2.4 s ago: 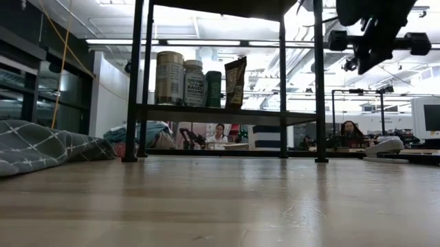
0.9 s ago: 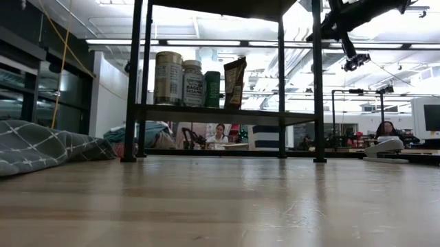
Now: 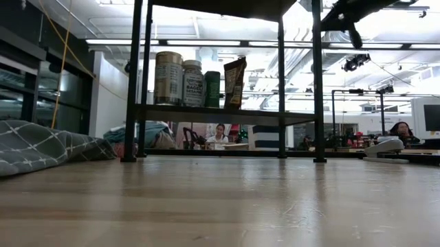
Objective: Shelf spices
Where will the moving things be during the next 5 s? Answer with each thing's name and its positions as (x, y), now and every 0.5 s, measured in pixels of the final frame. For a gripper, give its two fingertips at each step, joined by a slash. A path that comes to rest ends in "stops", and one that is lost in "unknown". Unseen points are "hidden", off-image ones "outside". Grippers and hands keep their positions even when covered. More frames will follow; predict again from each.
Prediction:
tan spice jar: (168, 78) (163, 77) (157, 77) stops
bagel sesame seasoning jar: (192, 84) (187, 83) (182, 82) stops
small green container: (212, 89) (207, 88) (201, 87) (197, 86) stops
brown squeeze tube: (234, 83) (230, 82) (226, 80) stops
robot's left gripper: outside outside outside outside outside outside outside (131, 6)/(131, 6) (130, 33)/(130, 33) (125, 65)/(125, 65) (121, 106)/(121, 106)
robot's right gripper: (311, 32)/(311, 32) (298, 25)/(298, 25) (306, 13)/(306, 13) outside outside outside outside (295, 24)/(295, 24) (305, 72)/(305, 72) (303, 84)/(303, 84) (316, 111)/(316, 111)

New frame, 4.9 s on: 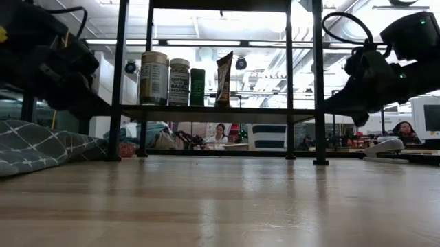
robot's left gripper: (117, 107)/(117, 107) (120, 117)/(120, 117) (119, 105)/(119, 104) (119, 72)/(119, 71) (115, 53)/(115, 52) (113, 51)/(113, 51) (113, 55)/(113, 55) stops
robot's right gripper: (315, 108)/(315, 108) (339, 154)/(339, 154) (337, 130)/(337, 130) (336, 71)/(336, 71) (337, 67)/(337, 67) (337, 67)/(337, 67) (337, 67)/(337, 67) (337, 67)/(337, 67) (337, 66)/(337, 66) (344, 61)/(344, 61) (345, 63)/(345, 63)

